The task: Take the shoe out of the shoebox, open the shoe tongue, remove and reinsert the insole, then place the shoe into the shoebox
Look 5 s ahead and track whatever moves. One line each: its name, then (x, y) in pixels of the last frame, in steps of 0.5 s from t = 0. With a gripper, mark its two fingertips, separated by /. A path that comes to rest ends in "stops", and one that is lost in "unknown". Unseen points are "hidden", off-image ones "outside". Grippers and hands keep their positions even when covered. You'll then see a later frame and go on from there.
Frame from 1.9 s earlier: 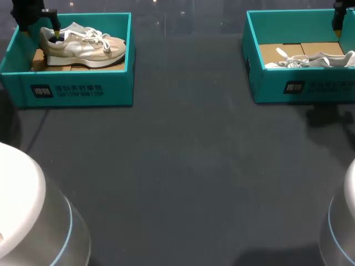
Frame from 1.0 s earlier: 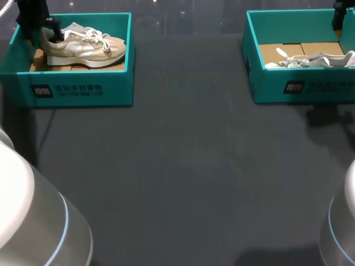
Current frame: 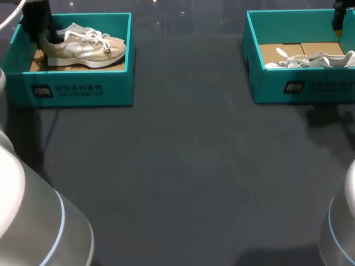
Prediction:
beige and white sneaker: (82, 48) (83, 47) (76, 33) (67, 13) (69, 3) (81, 7) (111, 42) (143, 83) (174, 124) (191, 149) (204, 161)
robot's left gripper: (54, 51)/(40, 49) (46, 50)/(41, 49) (39, 38)/(34, 38) (29, 17)/(23, 17) (17, 2)/(11, 1) (31, 7)/(24, 6) (58, 45)/(52, 44) (86, 85)/(79, 84) (114, 116)/(108, 115) (135, 141)/(128, 140) (150, 155)/(144, 154)

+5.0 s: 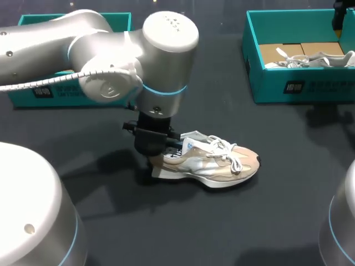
robot's left gripper: (150, 155)/(144, 154) (154, 163)/(148, 162) (169, 155)/(144, 153) (153, 141)/(119, 149) (131, 133)/(101, 152) (126, 129)/(106, 156) (119, 132)/(109, 158) (124, 150)/(113, 176) (128, 145)/(119, 169) (134, 146)/(128, 170) (143, 153)/(141, 177)

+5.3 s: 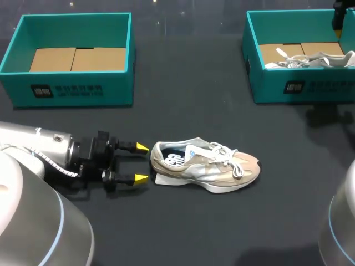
robot's left gripper: (148, 154)/(147, 178) (156, 155)/(156, 179) (162, 154)/(161, 178) (169, 154)/(168, 178) (176, 155)/(174, 179) stops
robot's right gripper: (339, 36)/outside (339, 36)/outside (339, 36)/outside (339, 36)/outside (339, 36)/outside (339, 36)/outside (339, 36)/outside (339, 36)/outside (306, 51)/(342, 48) (258, 86)/(295, 84) (228, 103)/(263, 101)

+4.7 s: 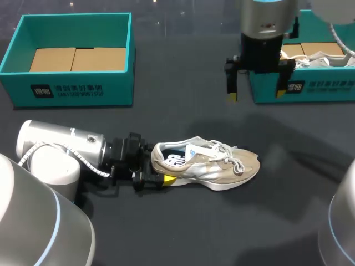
robot's right gripper: (235, 100)/(271, 98) (227, 102)/(262, 100) (188, 133)/(224, 132) (176, 135)/(211, 135) (179, 142)/(213, 141) (175, 149)/(207, 147) (174, 154)/(205, 150) (184, 157)/(213, 151) (197, 154)/(210, 152) (206, 150)/(210, 150) (210, 149)/(211, 149)

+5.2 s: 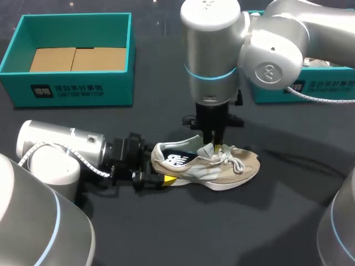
robot's right gripper: (212, 149)/(213, 149) (217, 145)/(218, 145) (230, 144)/(231, 144) (241, 146)/(242, 146) (245, 147)/(250, 148) (241, 132)/(269, 134) (237, 117)/(252, 110) (225, 122)/(225, 122) (214, 130)/(214, 129) (206, 130)/(206, 130) (185, 138)/(185, 138)

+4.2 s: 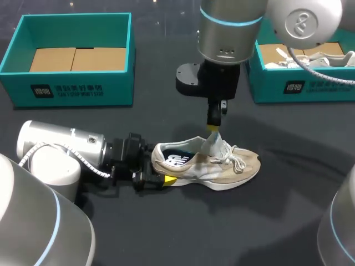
robot's right gripper: (211, 131)/(211, 131) (196, 135)/(196, 135) (183, 138)/(183, 138) (179, 150)/(179, 150) (179, 150)/(179, 150) (180, 162)/(180, 162) (195, 159)/(195, 159) (190, 151)/(190, 151) (183, 159)/(183, 159) (196, 162)/(197, 158) (197, 166)/(199, 155)

